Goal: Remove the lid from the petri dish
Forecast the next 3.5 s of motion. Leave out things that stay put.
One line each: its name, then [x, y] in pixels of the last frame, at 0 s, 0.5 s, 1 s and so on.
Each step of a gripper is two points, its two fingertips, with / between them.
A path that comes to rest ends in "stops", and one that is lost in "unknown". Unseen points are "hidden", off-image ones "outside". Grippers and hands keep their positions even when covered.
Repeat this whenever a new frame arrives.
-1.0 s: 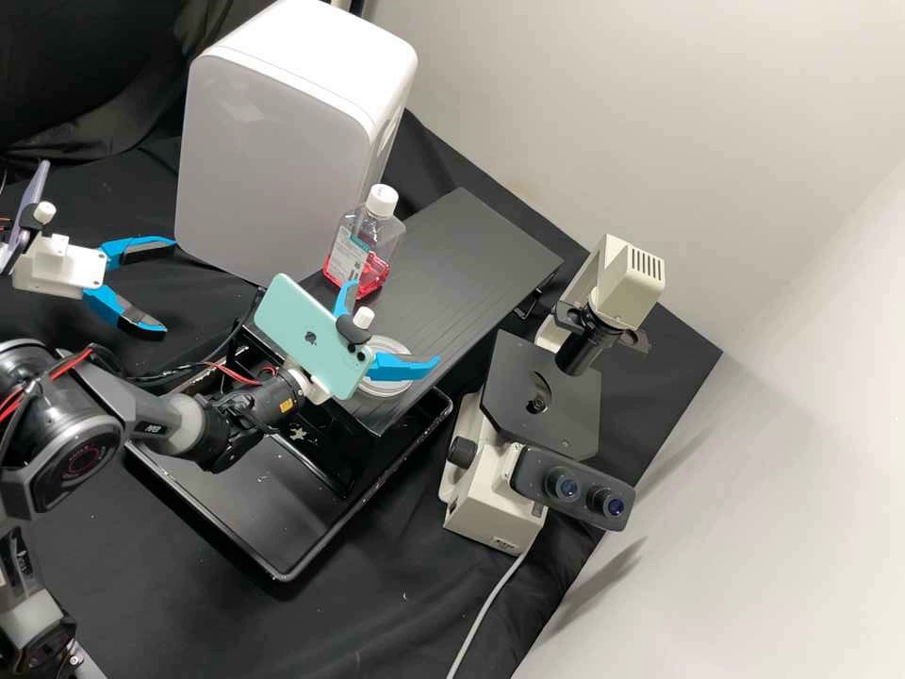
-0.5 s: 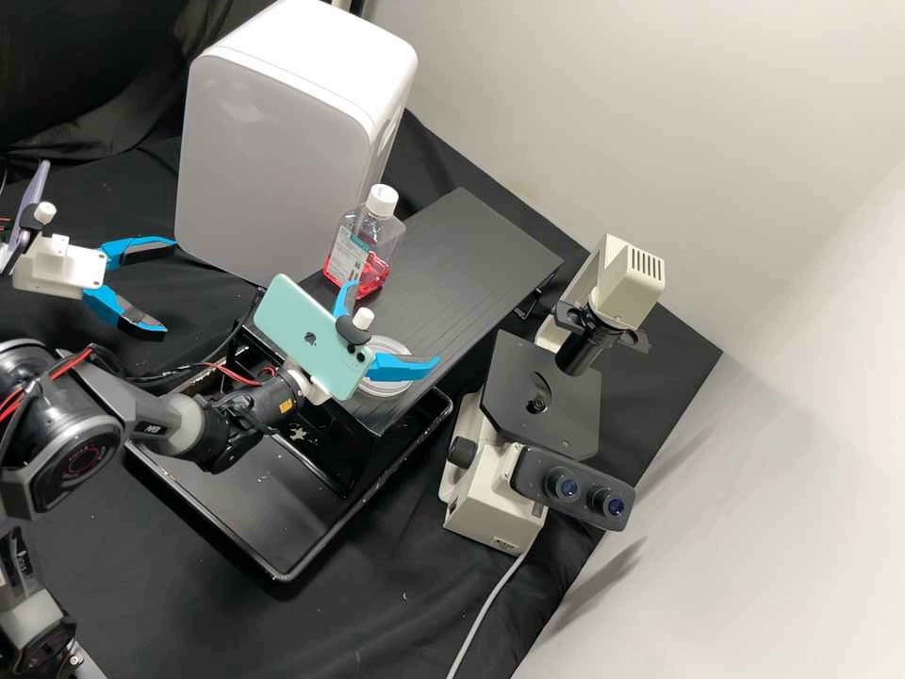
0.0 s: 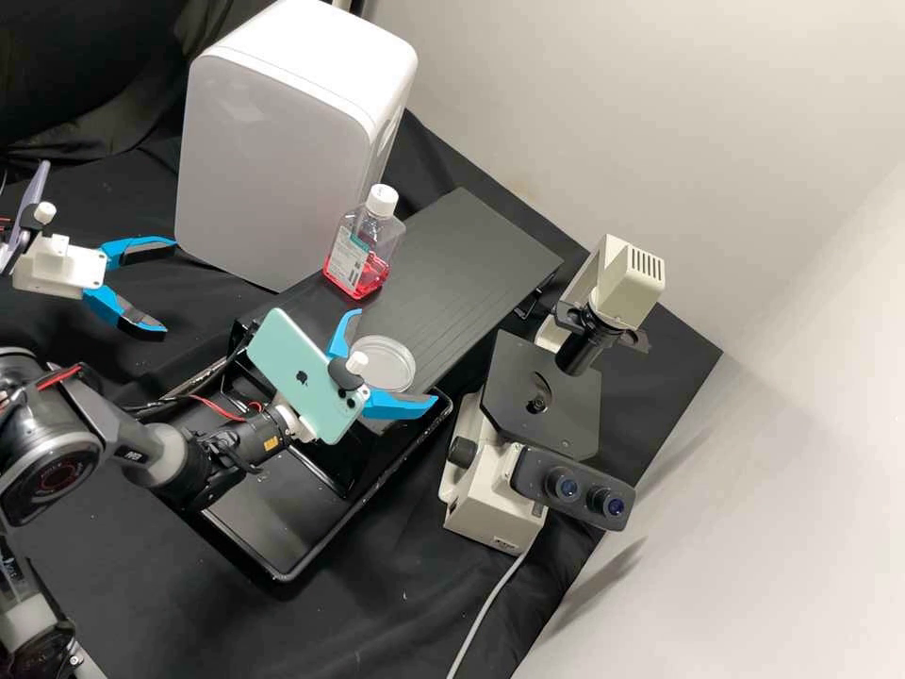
robot's right gripper: [431, 400]/[359, 316] [417, 412]/[347, 330] [421, 410]/[353, 327] [418, 393]/[369, 334] [418, 392]/[369, 333] [418, 391]/[369, 331] [417, 372]/[363, 310] [408, 376]/[355, 316]

